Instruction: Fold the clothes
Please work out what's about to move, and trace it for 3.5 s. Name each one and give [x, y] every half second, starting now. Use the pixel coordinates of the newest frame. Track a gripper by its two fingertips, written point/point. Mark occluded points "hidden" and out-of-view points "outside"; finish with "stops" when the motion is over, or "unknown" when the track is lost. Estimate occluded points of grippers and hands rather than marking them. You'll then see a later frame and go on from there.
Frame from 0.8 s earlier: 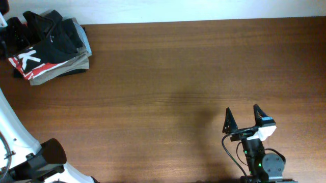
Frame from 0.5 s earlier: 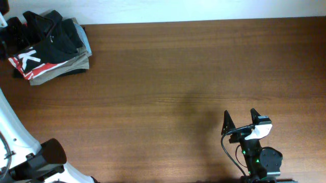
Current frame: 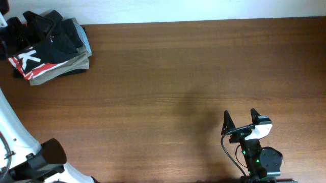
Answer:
robot's left gripper: [33, 36]/[53, 23] [43, 58]/[62, 42] [72, 62]/[104, 63] [72, 102]/[104, 103] [80, 108]/[109, 110] [80, 117]/[107, 115] stops

